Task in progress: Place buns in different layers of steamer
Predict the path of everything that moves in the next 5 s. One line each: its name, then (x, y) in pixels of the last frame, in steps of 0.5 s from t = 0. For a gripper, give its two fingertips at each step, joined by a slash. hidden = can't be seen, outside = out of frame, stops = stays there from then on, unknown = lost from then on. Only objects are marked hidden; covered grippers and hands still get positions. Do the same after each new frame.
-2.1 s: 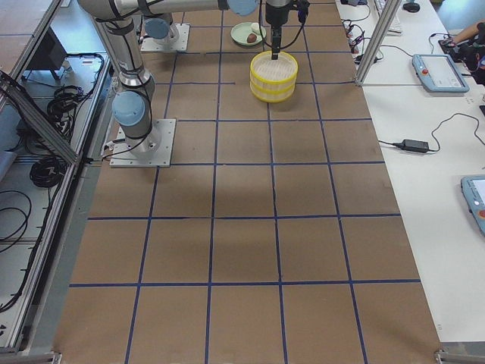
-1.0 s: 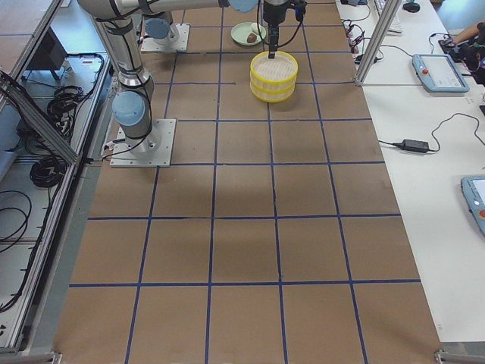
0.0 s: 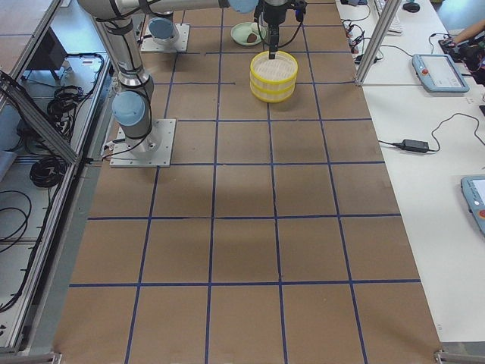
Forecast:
yellow steamer top layer: (274, 71) (274, 71) (274, 71) (274, 71) (274, 71) (273, 71) (273, 71) (273, 71) (275, 69) (278, 71) (282, 77)
robot's left gripper: (260, 11)/(255, 20) (262, 18)/(256, 28) (256, 22)/(252, 28) (256, 23)/(255, 24) (266, 14)/(266, 15) (272, 19)/(272, 20) (272, 23)/(272, 23) (271, 24)/(272, 25) (271, 25)/(271, 26) (273, 27)/(273, 28) (281, 46)/(282, 47)
robot's right gripper: (271, 44)/(272, 59) (273, 47)/(274, 62) (281, 55)/(282, 69) (281, 61)/(283, 74) (283, 66)/(286, 79) (281, 72)/(285, 85) (281, 75)/(284, 88) (281, 78)/(283, 86) (280, 80)/(280, 82) (280, 82)/(280, 84) (288, 100)/(288, 102)

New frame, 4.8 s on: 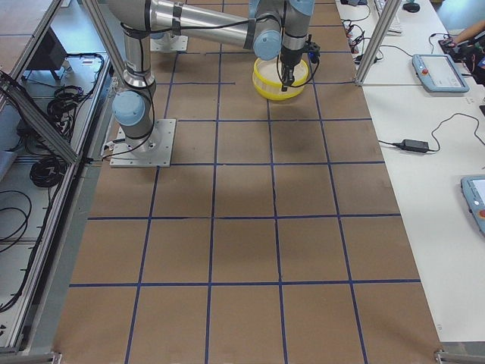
yellow steamer top layer: (280, 76) (283, 79) (286, 82) (289, 85) (287, 77) (285, 70) (282, 69) (280, 71) stops
robot's left gripper: (279, 36)/(279, 36) (283, 57)/(284, 58) (280, 57)/(286, 62) (281, 44)/(282, 53) (265, 29)/(263, 39) (255, 27)/(252, 38) (251, 29)/(249, 39) (251, 34)/(250, 38) (263, 24)/(263, 26) (269, 16)/(269, 17) (276, 28)/(276, 28)
robot's right gripper: (286, 94)/(286, 95) (288, 104)/(289, 105) (288, 103)/(288, 105) (288, 94)/(288, 96) (287, 86)/(287, 87) (284, 80)/(283, 81) (280, 80)/(280, 81) (279, 83)/(279, 84) (277, 84)/(277, 85) (276, 83)/(276, 85) (279, 72)/(279, 81)

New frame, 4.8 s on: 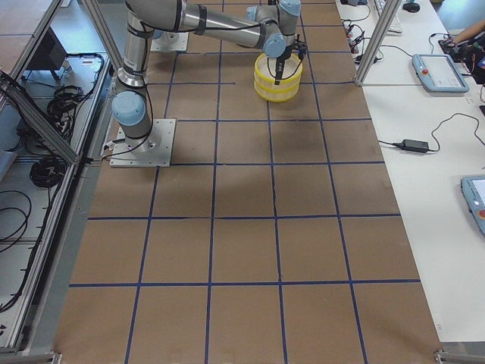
robot's left gripper: (272, 21)/(272, 22) (281, 40)/(281, 40) (282, 43)/(286, 46) (280, 27)/(280, 33) outside/(264, 7) outside stops
robot's right gripper: (277, 78)/(277, 84) (284, 65)/(283, 78) (280, 52)/(279, 66) (275, 53)/(274, 68) (266, 47)/(267, 62) (261, 45)/(262, 60) stops

